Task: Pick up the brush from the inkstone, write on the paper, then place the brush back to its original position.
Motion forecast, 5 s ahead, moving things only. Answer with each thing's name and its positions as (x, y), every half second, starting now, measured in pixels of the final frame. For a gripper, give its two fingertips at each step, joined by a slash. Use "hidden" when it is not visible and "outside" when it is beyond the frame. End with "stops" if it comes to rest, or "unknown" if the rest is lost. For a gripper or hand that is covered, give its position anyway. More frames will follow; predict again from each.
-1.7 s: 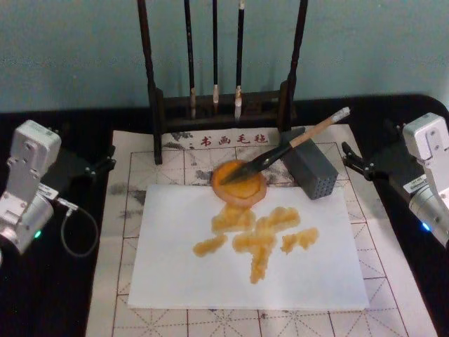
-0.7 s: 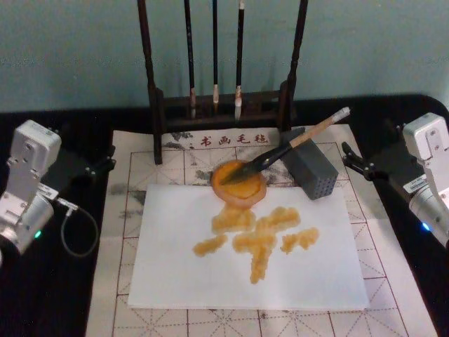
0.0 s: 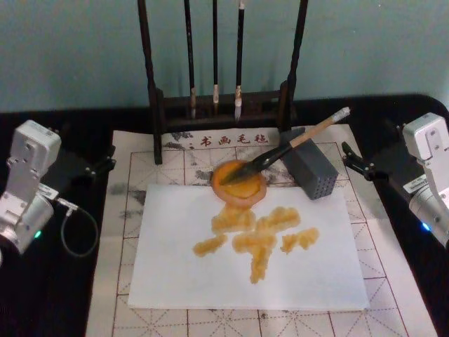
robot's right gripper: (346, 143)/(386, 120) (345, 143)/(386, 121) (338, 143)/(375, 132) (332, 128)/(357, 139) (325, 118)/(342, 139) (320, 108)/(337, 131) (317, 101)/(332, 123) stops

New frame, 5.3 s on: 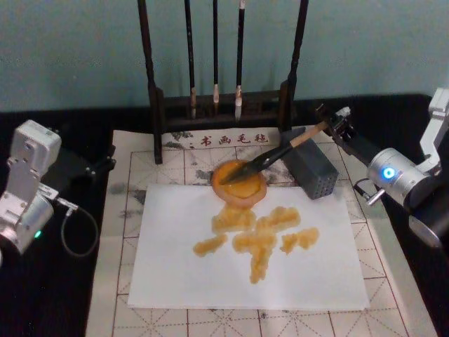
large calligraphy brush: (282, 150) (282, 150) (282, 150) (282, 150) (283, 149) (283, 144) (284, 141) (289, 141) (296, 141) (305, 139) (309, 136)
robot's right gripper: (314, 103)/(329, 126) (309, 110)/(323, 133) (310, 109)/(324, 133) (312, 113)/(321, 128) (316, 119)/(319, 124) (316, 119)/(319, 124) (318, 106)/(320, 110) (318, 112)/(321, 115) (330, 110)/(334, 114) (340, 109)/(343, 112) (342, 105)/(346, 109)

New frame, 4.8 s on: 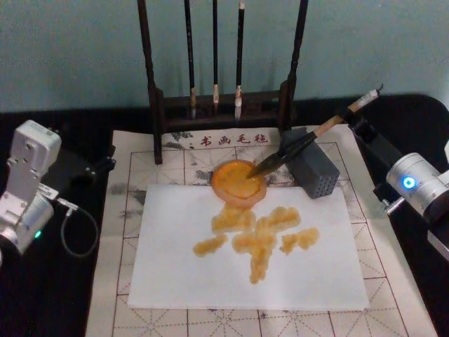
large calligraphy brush: (309, 137) (309, 134) (306, 128) (295, 147) (284, 165) (274, 183) (271, 186) (268, 190) (268, 199) (272, 206) (276, 210)
robot's right gripper: (342, 106)/(346, 110) (341, 103)/(345, 107) (337, 96)/(341, 100) (328, 102)/(331, 105) (311, 126)/(315, 128) (299, 142)/(303, 143) (290, 147)/(295, 146) (287, 148)/(291, 147) (287, 158)/(292, 157) (291, 166)/(296, 164) (294, 172)/(299, 169)

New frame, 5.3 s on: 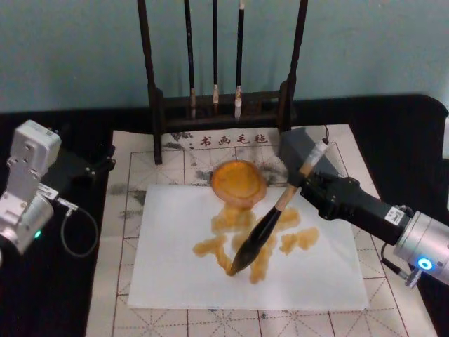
large calligraphy brush: (276, 211) (281, 183) (290, 142) (295, 121) (298, 121) (298, 133) (296, 140) (293, 139) (290, 140) (289, 142) (288, 143)
robot's right gripper: (294, 171)/(298, 168) (303, 143)/(308, 141) (320, 104)/(324, 104) (331, 86)/(334, 89) (334, 91)/(337, 96) (334, 105)/(336, 110) (332, 112)/(334, 117) (328, 111)/(331, 116) (324, 112)/(327, 117) (323, 116)/(326, 121) (323, 116)/(326, 121)

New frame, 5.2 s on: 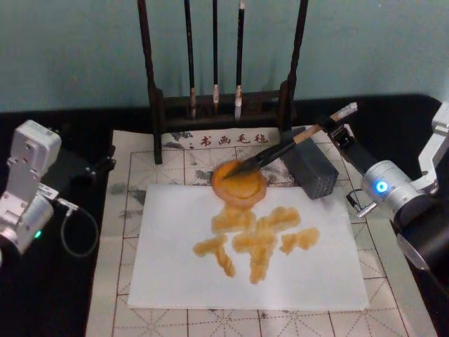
robot's right gripper: (323, 116)/(326, 121) (319, 110)/(328, 124) (316, 106)/(331, 129) (316, 106)/(331, 129) (324, 121)/(338, 145) (326, 133)/(347, 151) (307, 145)/(342, 145) (296, 162)/(337, 149) stops

